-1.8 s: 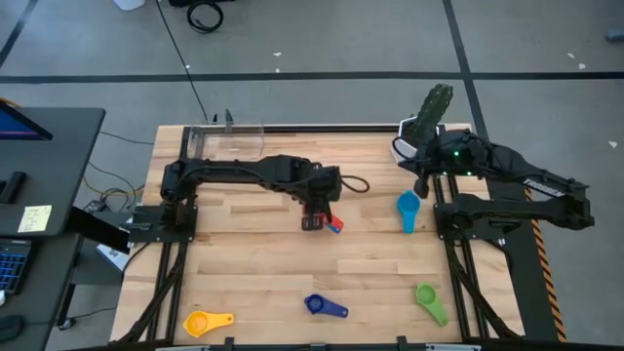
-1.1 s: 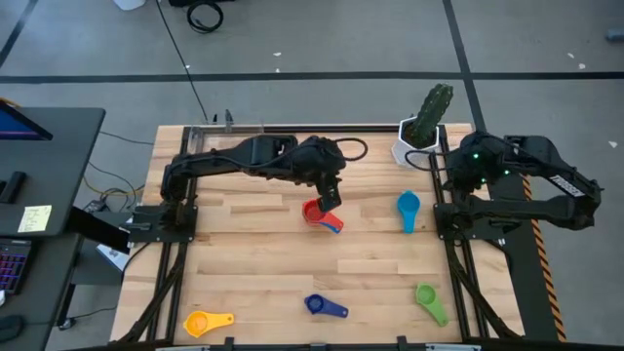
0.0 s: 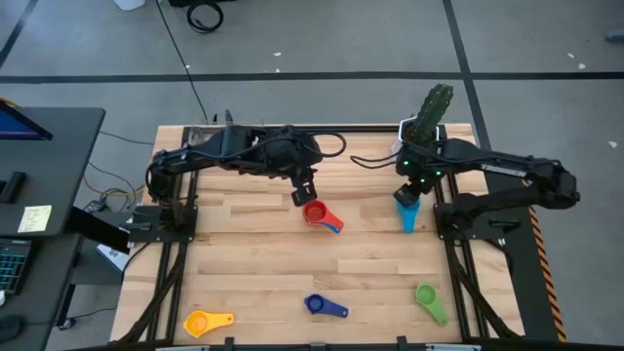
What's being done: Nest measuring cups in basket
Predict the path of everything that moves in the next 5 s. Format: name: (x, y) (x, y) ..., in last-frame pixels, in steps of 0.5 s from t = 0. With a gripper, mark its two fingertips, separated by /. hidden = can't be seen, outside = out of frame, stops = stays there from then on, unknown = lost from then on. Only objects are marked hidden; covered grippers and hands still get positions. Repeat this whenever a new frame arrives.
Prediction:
light blue measuring cup: (409, 210) (409, 210) (409, 210) (404, 202) (399, 194) (379, 184) (351, 195) (327, 204) (323, 210) stops
robot's left gripper: (313, 163)/(316, 170) (310, 162)/(312, 169) (308, 163)/(310, 170) (308, 163)/(310, 170) (307, 160)/(309, 167) (280, 144)/(284, 151) (264, 136)/(268, 143) stops
robot's right gripper: (403, 200)/(409, 195) (398, 207)/(405, 203) (397, 210)/(403, 206) (398, 209)/(401, 206) (394, 202)/(394, 201) (363, 190)/(363, 189) (333, 192)/(334, 191) (317, 214)/(317, 213) (313, 222)/(313, 221) stops

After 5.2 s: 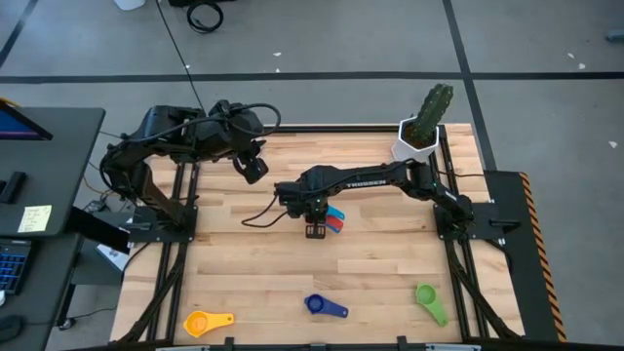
light blue measuring cup: (323, 210) (322, 210) (314, 210) (306, 210) stops
robot's left gripper: (261, 135)/(266, 142) (261, 135)/(266, 142) (261, 135)/(266, 142) (262, 135)/(266, 142) (262, 137)/(266, 144) (266, 149)/(269, 156) (266, 185)/(269, 192) (281, 203)/(282, 210) (289, 214)/(287, 219) (291, 216)/(290, 221) (296, 210)/(294, 217)
robot's right gripper: (316, 223)/(316, 218) (317, 222)/(317, 217) (313, 218)/(313, 218) (313, 219)/(313, 217) (309, 221)/(309, 215) (322, 217)/(321, 211) (341, 202)/(340, 196) (381, 160)/(381, 152) (410, 149)/(410, 142) (407, 150)/(407, 143) (405, 151)/(405, 144)

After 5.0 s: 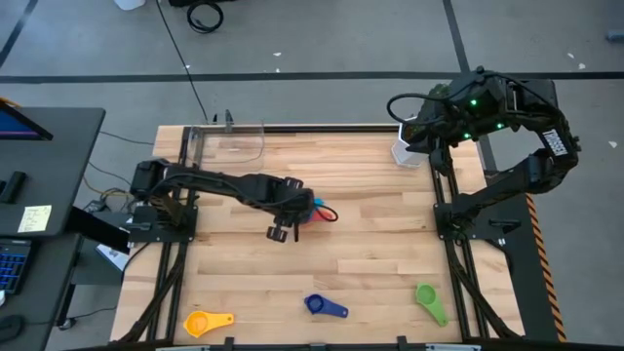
robot's left gripper: (296, 210)/(294, 217) (300, 209)/(297, 216) (299, 213)/(298, 215) (299, 210)/(298, 212) (300, 212)/(297, 220) (297, 199)/(295, 208) (294, 177)/(295, 180) (300, 180)/(300, 180) (304, 185)/(304, 185) (311, 192)/(311, 192) (314, 202)/(314, 202)
robot's right gripper: (405, 151)/(405, 144) (405, 151)/(405, 144) (405, 150)/(405, 143) (405, 150)/(405, 143) (405, 150)/(405, 143) (401, 147)/(403, 140) (375, 178)/(375, 177) (342, 207)/(342, 207) (331, 216)/(331, 215) (329, 227)/(329, 227) (327, 231)/(327, 231)

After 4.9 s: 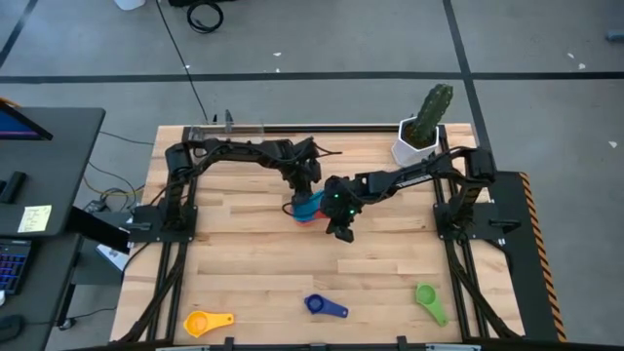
robot's left gripper: (313, 199)/(313, 199) (314, 209)/(314, 209) (304, 185)/(304, 186) (274, 177)/(274, 177) (227, 219)/(227, 220) (205, 257)/(206, 257) (196, 274)/(201, 279) (196, 285)/(200, 292) (183, 292)/(184, 300) (188, 317)/(189, 325) (189, 310)/(190, 317)
robot's right gripper: (327, 233)/(327, 233) (328, 220)/(328, 220) (337, 205)/(337, 205) (369, 188)/(369, 188) (379, 191)/(379, 191) (379, 191)/(379, 191) (379, 191)/(379, 191) (379, 192)/(379, 191) (367, 184)/(367, 184) stops

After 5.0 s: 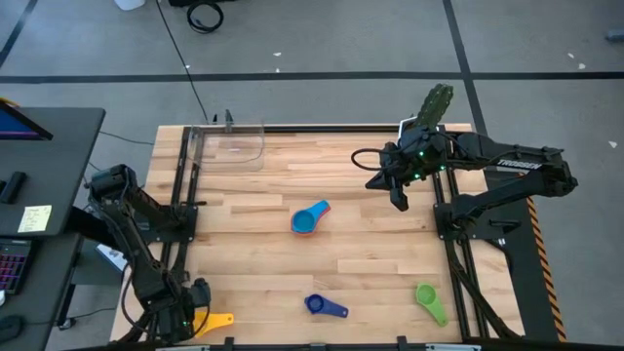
yellow measuring cup: (206, 323) (206, 323) (208, 322) (222, 312) (257, 274) (290, 230) (306, 212) (310, 211) (310, 215) (311, 219) (311, 221)
robot's left gripper: (189, 310)/(190, 317) (197, 308)/(197, 315) (200, 306)/(200, 313) (211, 307)/(211, 307) (247, 274)/(248, 275) (279, 225)/(279, 225) (301, 207)/(301, 207) (300, 209)/(301, 210) (299, 211)/(299, 212) (298, 218)/(301, 221) (304, 198)/(305, 202)
robot's right gripper: (366, 188)/(365, 187) (366, 188)/(366, 187) (366, 188)/(366, 187) (365, 188)/(365, 187) (373, 185)/(373, 184) (377, 176)/(377, 176) (377, 170)/(377, 169) (377, 170)/(377, 169) (377, 170)/(377, 169) (377, 170)/(377, 169) (384, 183)/(384, 183)

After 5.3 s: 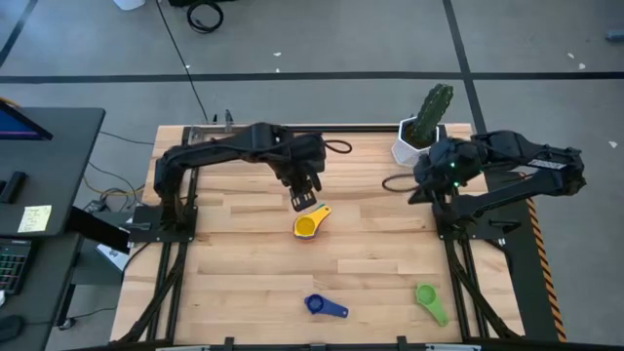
green measuring cup: (431, 303) (431, 303) (431, 303) (431, 303) (431, 303) (431, 302) (432, 300) (423, 273) (393, 231) (362, 180) (352, 165)
robot's left gripper: (307, 189)/(309, 194) (310, 205)/(311, 209) (306, 225)/(307, 230) (290, 231)/(290, 236) (288, 234)/(288, 239) (288, 234)/(288, 239) (288, 234)/(288, 239) (288, 234)/(288, 239) (288, 233)/(289, 238) (291, 222)/(292, 228) (303, 194)/(305, 200)
robot's right gripper: (408, 204)/(408, 204) (446, 244)/(446, 244) (432, 262)/(430, 259) (431, 281)/(426, 273) (432, 292)/(427, 283) (428, 291)/(424, 283) (423, 286)/(422, 284) (417, 262)/(415, 260) (382, 226)/(380, 224) (366, 167)/(368, 165) (360, 153)/(362, 152)

